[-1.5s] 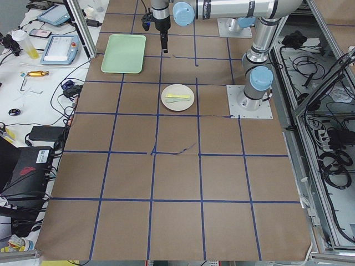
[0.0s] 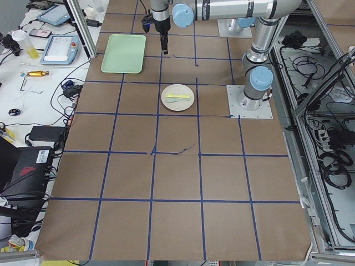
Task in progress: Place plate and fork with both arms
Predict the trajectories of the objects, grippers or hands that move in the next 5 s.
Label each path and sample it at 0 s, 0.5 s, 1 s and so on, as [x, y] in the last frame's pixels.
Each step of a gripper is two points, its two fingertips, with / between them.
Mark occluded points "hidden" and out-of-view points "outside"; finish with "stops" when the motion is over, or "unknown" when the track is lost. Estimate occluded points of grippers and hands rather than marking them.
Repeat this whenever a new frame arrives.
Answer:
round white plate: [177, 98] [177, 98] [177, 98] [177, 98] [177, 98] [177, 98] [177, 98] [177, 97] [176, 96] [172, 93] [165, 85]
yellow plastic fork: [177, 96] [177, 96] [177, 96] [177, 96] [177, 96] [177, 96] [177, 96] [177, 96] [176, 96] [173, 93] [165, 85]
pale green spoon: [177, 100] [177, 100] [177, 100] [177, 100] [177, 100] [177, 100] [177, 100] [177, 100] [176, 100] [172, 96] [165, 88]
robot's left gripper: [166, 55]/[166, 44] [165, 55]/[165, 44] [165, 59]/[164, 48] [167, 82]/[165, 70] [174, 104]/[172, 91] [182, 113]/[179, 101] [184, 115]/[182, 103] [184, 113]/[183, 108] [180, 111]/[180, 109] [173, 106]/[173, 105] [161, 90]/[161, 90]

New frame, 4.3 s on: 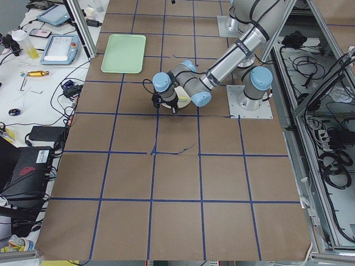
round white plate: [175, 96] [168, 89] [158, 79] [142, 66] [126, 53] stops
yellow plastic fork: [176, 96] [168, 88] [164, 83] hidden hidden hidden hidden hidden [125, 50] stops
pale green spoon: [175, 99] [168, 92] [163, 86] hidden hidden hidden hidden hidden [126, 54] stops
robot's left gripper: [176, 109]/[176, 108] [168, 99]/[168, 98] [151, 75]/[150, 75] [136, 66]/[136, 65] [126, 62]/[125, 61] [126, 60]/[126, 59] [128, 60]/[128, 59] [129, 62]/[129, 61] [128, 61]/[127, 54] [133, 63]/[132, 51] [145, 71]/[145, 60]
robot's right gripper: [173, 4]/outside [173, 2]/outside [173, 0]/outside outside [174, 0]/outside [174, 1]/outside [174, 0]/outside [174, 0]/outside [171, 0]/outside [158, 12]/[157, 4] [150, 21]/[150, 13]

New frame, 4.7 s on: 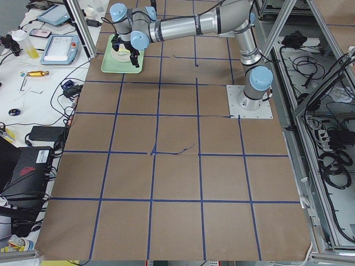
robot's left gripper: [137, 66]/[137, 55] [149, 72]/[150, 61] [158, 73]/[158, 62] [160, 74]/[160, 64] [160, 75]/[160, 64] [161, 75]/[161, 65] [162, 76]/[162, 66] [162, 76]/[163, 66] stops
robot's right gripper: [155, 16]/[154, 8] [146, 24]/[146, 17] [141, 38]/[141, 30] [134, 42]/[135, 36] [130, 44]/[131, 40] [129, 49]/[130, 45] [130, 51]/[132, 48] stops

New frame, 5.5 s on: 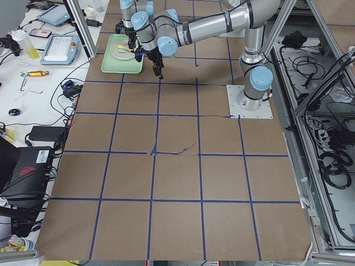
yellow plastic fork: [126, 49] [126, 48] [126, 48] [125, 49] [128, 42] [130, 36] [132, 31] [131, 33] [131, 37] stops
robot's right gripper: [133, 53]/[134, 48] [132, 53]/[134, 48] [132, 52]/[133, 49] [133, 51]/[133, 50] [132, 42]/[133, 41] [134, 29]/[134, 28] [140, 31]/[140, 30] [138, 33]/[138, 32] [138, 37]/[138, 35] [139, 38]/[139, 32] [144, 28]/[144, 19]

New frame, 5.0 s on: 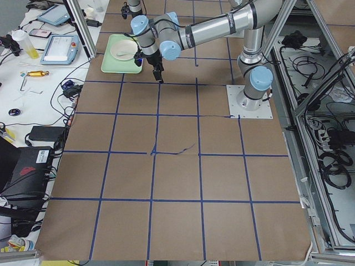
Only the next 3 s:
robot's left gripper: [160, 81]/[161, 70] [155, 71]/[155, 60] [158, 63]/[157, 51] [164, 59]/[163, 47] [164, 57]/[163, 46] [163, 52]/[162, 41] [163, 48]/[164, 37]
robot's right gripper: [144, 29]/[144, 20] [157, 8]/outside outside outside outside stops

